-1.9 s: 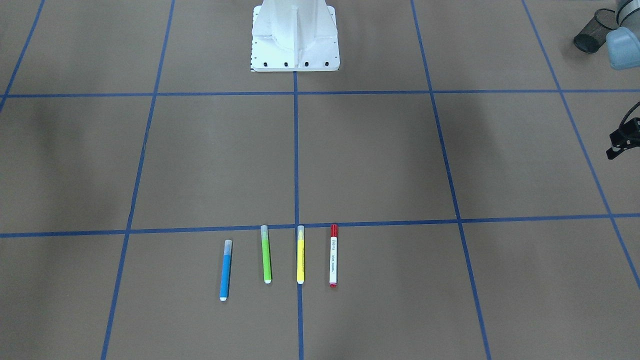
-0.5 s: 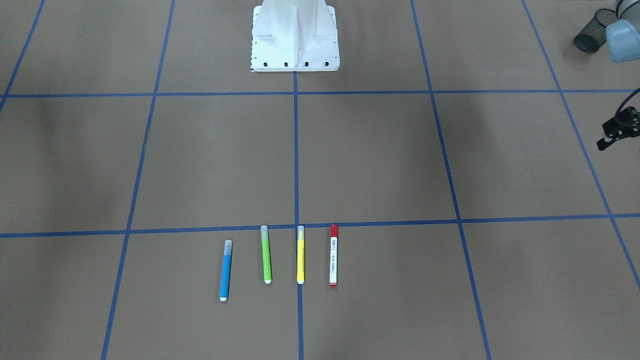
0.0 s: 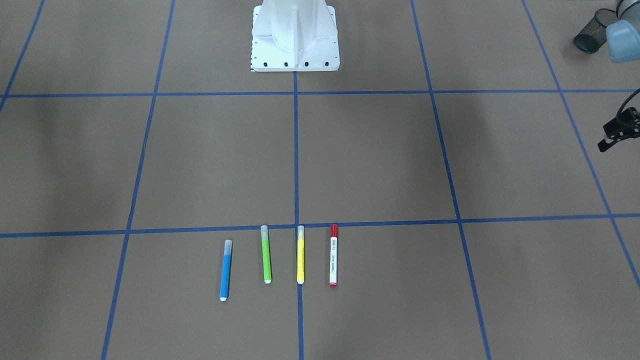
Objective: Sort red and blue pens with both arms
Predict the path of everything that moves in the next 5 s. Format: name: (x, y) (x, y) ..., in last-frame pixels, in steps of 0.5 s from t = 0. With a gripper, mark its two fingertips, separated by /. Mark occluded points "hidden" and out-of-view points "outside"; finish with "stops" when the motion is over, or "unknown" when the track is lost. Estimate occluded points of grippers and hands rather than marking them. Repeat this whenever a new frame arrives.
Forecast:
robot's left gripper: outside/(608, 140) outside/(608, 142) (639, 149)/(598, 144) (537, 179)/(496, 170) (454, 216)/(413, 206) (393, 254)/(354, 245) (362, 272)/(326, 266) (350, 272)/(317, 267) (345, 271)/(317, 267) (345, 274)/(321, 270) (339, 274)/(327, 272)
robot's right gripper: outside outside outside outside (0, 144)/outside (4, 147)/outside (5, 148)/outside (9, 146)/outside stops

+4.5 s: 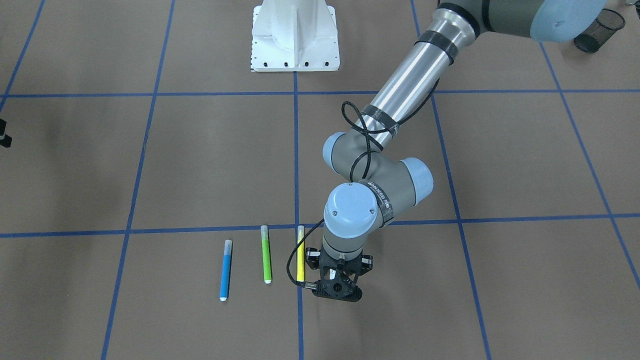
red and white marker pen: (333, 255) (333, 256) (332, 256) (333, 257) (422, 241) (508, 191) (595, 137) (639, 110) hidden hidden (639, 25)
robot's left gripper: (345, 274)/(321, 270) (340, 274)/(326, 272) (328, 274)/(321, 273) (324, 273)/(317, 272) (409, 260)/(401, 259) (532, 223)/(525, 223) (636, 163)/(629, 164) outside outside outside outside
robot's right gripper: (11, 147)/outside (12, 147)/outside (12, 148)/outside (14, 150)/outside (50, 169)/(6, 175) (76, 174)/(33, 180) stops

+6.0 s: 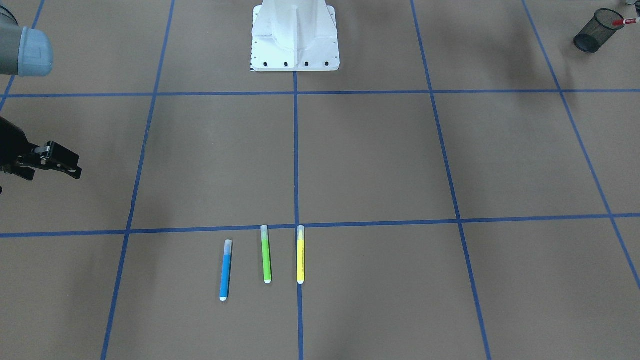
red and white marker pen: (635, 21) (634, 19) (632, 16) (631, 14) (628, 14) (624, 13) (618, 17) (611, 23) stops

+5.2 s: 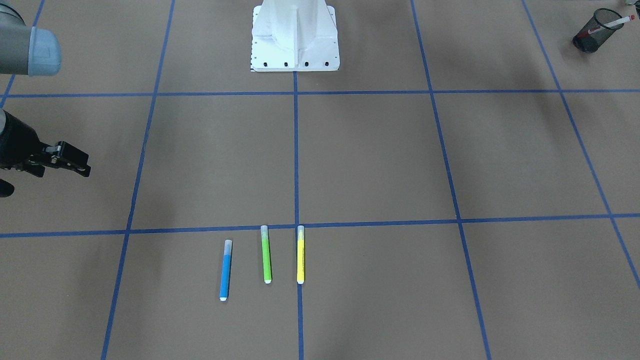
blue pen: (226, 270) (226, 270) (226, 270) (226, 270) (226, 270) (226, 270) (226, 270) (226, 270) (220, 270) (178, 273) (135, 276)
robot's right gripper: (88, 173)/(46, 175) (87, 174)/(46, 176) (88, 175)/(46, 177) (104, 189)/(61, 191) (138, 234)/(96, 236) (196, 268)/(156, 266) (229, 279)/(190, 277) (237, 279)/(204, 277) (240, 279)/(217, 278) (227, 283)/(220, 283) (163, 289)/(155, 288)

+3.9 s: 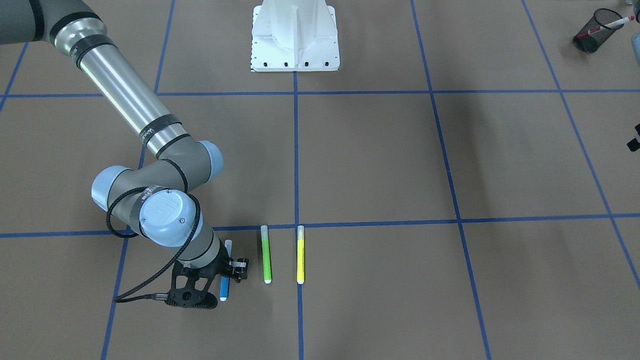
blue pen: (226, 270) (183, 273) (141, 276) (65, 268) (12, 260) hidden hidden hidden hidden hidden hidden
robot's left gripper: outside/(639, 140) outside outside outside/(639, 139) outside/(631, 147) (639, 159)/(600, 156) (634, 161)/(596, 158) stops
robot's right gripper: (241, 279)/(215, 278) (230, 281)/(223, 281) (175, 290)/(168, 290) (65, 285)/(57, 284) outside outside outside outside outside outside outside

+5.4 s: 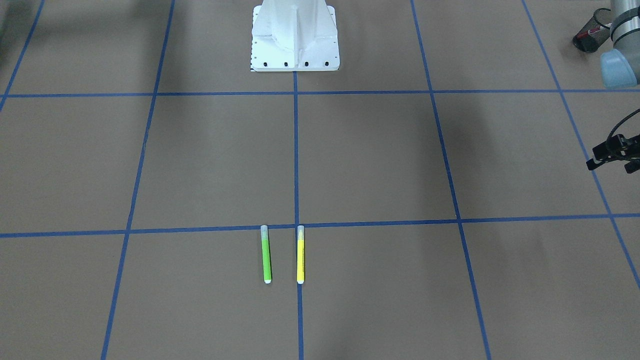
robot's left gripper: (635, 163)/(597, 160) (635, 162)/(597, 159) (635, 160)/(597, 157) (634, 159)/(596, 156) (634, 159)/(596, 156) (634, 159)/(595, 156) (634, 158)/(595, 155) (633, 159)/(595, 155) (636, 158)/(598, 154) outside/(605, 155) outside/(616, 156)

